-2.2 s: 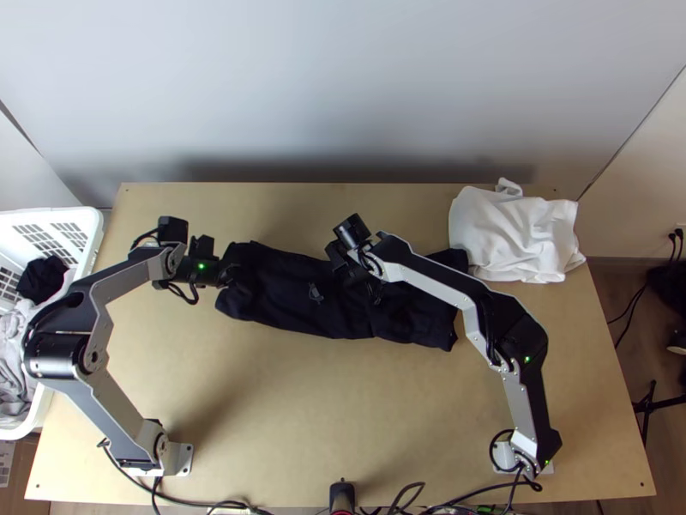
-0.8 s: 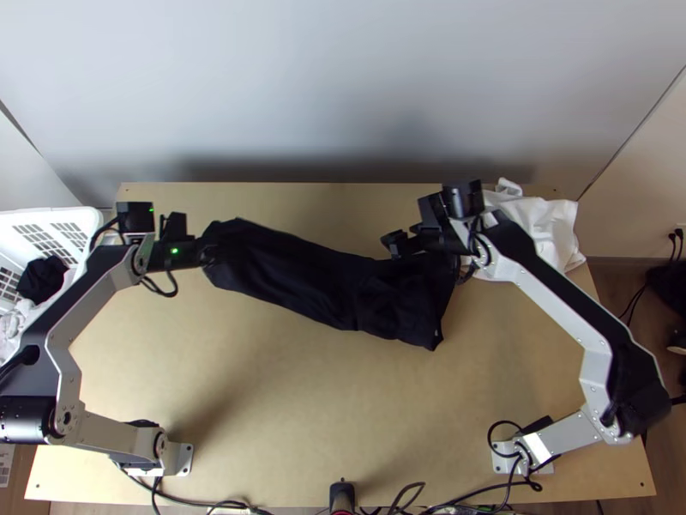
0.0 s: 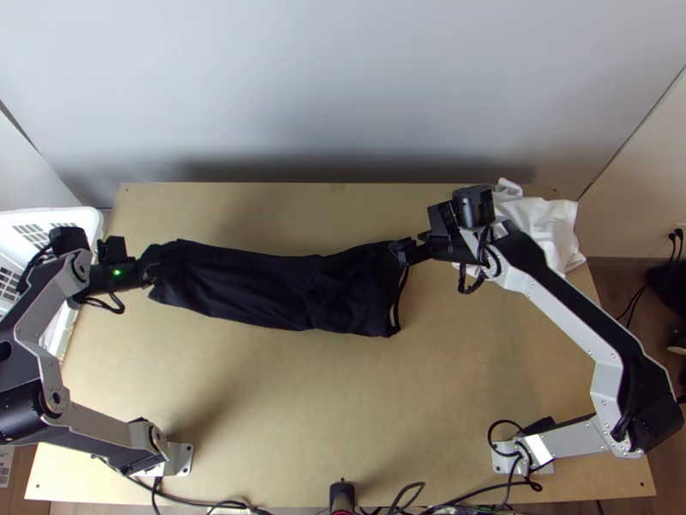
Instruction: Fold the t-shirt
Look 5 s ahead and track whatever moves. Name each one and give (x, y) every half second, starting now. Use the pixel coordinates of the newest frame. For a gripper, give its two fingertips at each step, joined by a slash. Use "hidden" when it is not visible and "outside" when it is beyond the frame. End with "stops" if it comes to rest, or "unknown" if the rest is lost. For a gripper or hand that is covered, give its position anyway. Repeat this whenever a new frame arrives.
dark navy t-shirt: (286, 288) (294, 284) (315, 281) (331, 283) (345, 288) (355, 289) (366, 290) (364, 289) (363, 288) (364, 287) (367, 290)
robot's left gripper: (181, 270)/(181, 269) (205, 248)/(206, 248) (264, 239)/(265, 238) (319, 257)/(320, 256) (370, 269)/(371, 269) (405, 286)/(406, 286) (418, 294)/(426, 294) (417, 294)/(429, 293) (415, 277)/(424, 276) (420, 263)/(430, 261) (429, 289)/(438, 288)
robot's right gripper: (384, 247)/(416, 236) (382, 252)/(414, 240) (382, 255)/(413, 244) (380, 257)/(411, 248) (388, 264)/(419, 255) (418, 255)/(450, 251) (433, 251)/(465, 249) (433, 251)/(466, 250) (430, 255)/(462, 252) (429, 253)/(461, 250) (428, 244)/(461, 242)

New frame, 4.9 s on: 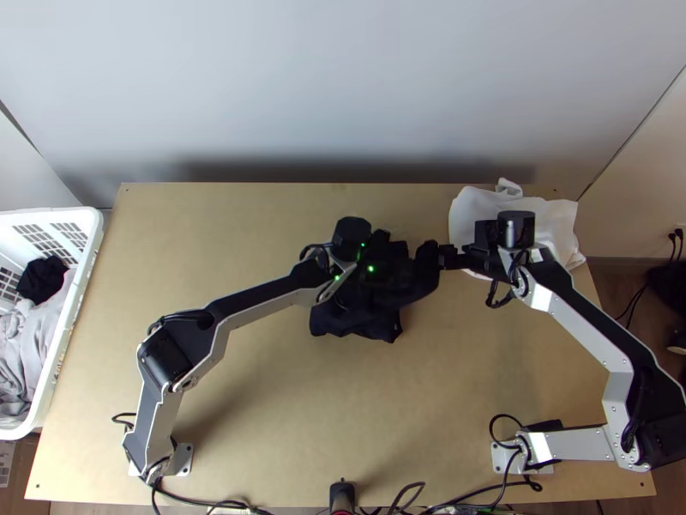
dark navy t-shirt: (368, 290) (367, 293) (375, 296) (376, 297) (376, 297) (376, 297) (374, 296) (369, 292) (362, 287) (351, 285) (344, 284)
robot's left gripper: (430, 284)/(439, 283) (417, 292)/(426, 290) (398, 282)/(413, 280) (370, 255)/(385, 252) (349, 260)/(364, 258) (347, 258)/(363, 257) (345, 257)/(361, 256) (343, 260)/(359, 258) (329, 254)/(345, 251) (274, 238)/(288, 231) (244, 245)/(257, 235)
robot's right gripper: (428, 249)/(460, 247) (403, 219)/(434, 221) (383, 226)/(411, 230) (385, 261)/(415, 264) (439, 292)/(474, 297) (443, 311)/(477, 323) (419, 315)/(451, 324) (433, 287)/(435, 287) (385, 248)/(387, 248) (323, 244)/(325, 243) (295, 247)/(296, 246)

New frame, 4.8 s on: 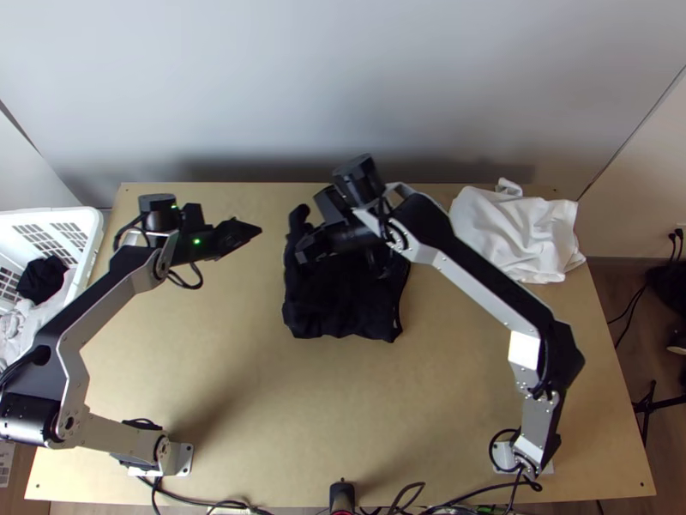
dark navy t-shirt: (344, 284) (343, 284) (348, 288) (355, 290) stops
robot's left gripper: (250, 242)/(263, 233) (243, 248)/(256, 238) (245, 247)/(257, 238) (252, 247)/(265, 238) (277, 258)/(291, 251) (309, 285)/(325, 285) (317, 308)/(333, 312) (316, 319)/(333, 325) (307, 321)/(324, 327) (300, 304)/(317, 310) (299, 297)/(316, 301)
robot's right gripper: (292, 247)/(294, 247) (333, 243)/(335, 242) (379, 260)/(381, 260) (396, 275)/(416, 272) (379, 248)/(409, 246) (361, 257)/(388, 261) (364, 265)/(391, 270) (369, 239)/(398, 243) (403, 253)/(431, 263) (413, 263)/(436, 276) (409, 267)/(426, 284)

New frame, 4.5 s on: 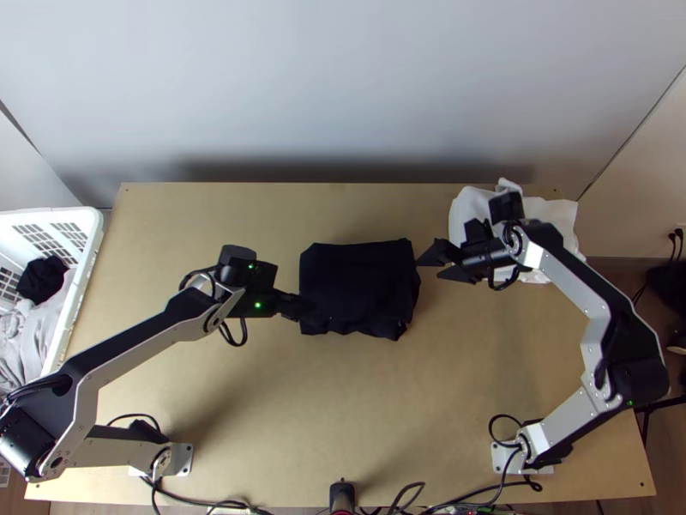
dark navy t-shirt: (358, 288) (356, 288) (354, 288) (338, 292) (341, 269) (385, 213) (441, 183) (473, 194) (500, 207) (515, 217) (524, 221)
robot's left gripper: (300, 304)/(317, 310) (299, 297)/(316, 301) (298, 298)/(316, 302) (298, 298)/(316, 302) (294, 296)/(312, 299) (291, 295)/(309, 298) (290, 294)/(307, 297) (289, 292)/(306, 295) (287, 291)/(305, 293) stops
robot's right gripper: (413, 263)/(436, 276) (409, 267)/(426, 284) (385, 275)/(402, 289) (349, 291)/(360, 296) (344, 262)/(347, 262) (377, 200)/(381, 200) (453, 164)/(456, 165) (491, 181)/(494, 182) (516, 190)/(518, 192) (537, 221)/(539, 223) (544, 239)/(546, 242)

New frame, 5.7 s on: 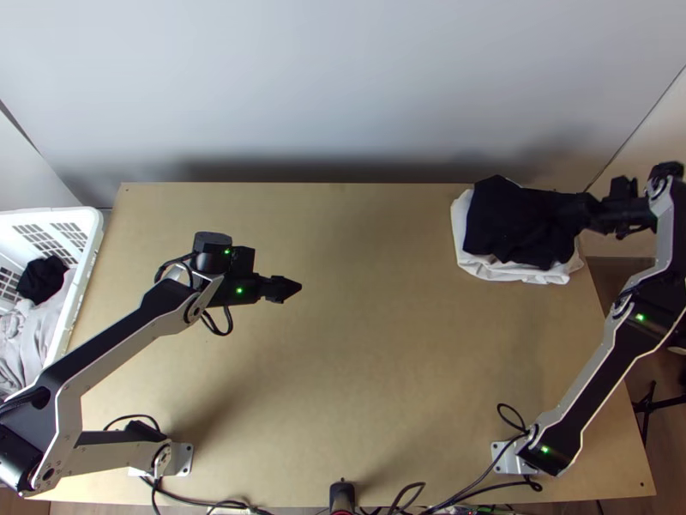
robot's left gripper: (284, 288)/(302, 290) (284, 288)/(301, 290) (283, 287)/(301, 289) (283, 288)/(301, 289) (283, 285)/(300, 286) (279, 292)/(296, 293) (272, 282)/(290, 284) (207, 257)/(235, 262) (131, 290)/(173, 293) (126, 310)/(165, 305) (140, 320)/(178, 317)
robot's right gripper: (555, 209)/(568, 219) (559, 177)/(577, 185) (481, 219)/(495, 228) (478, 196)/(493, 203) (467, 182)/(483, 186) (467, 197)/(483, 202) (525, 150)/(550, 157) (524, 194)/(572, 186) (508, 263)/(557, 251) (524, 293)/(574, 293) (505, 314)/(549, 313)

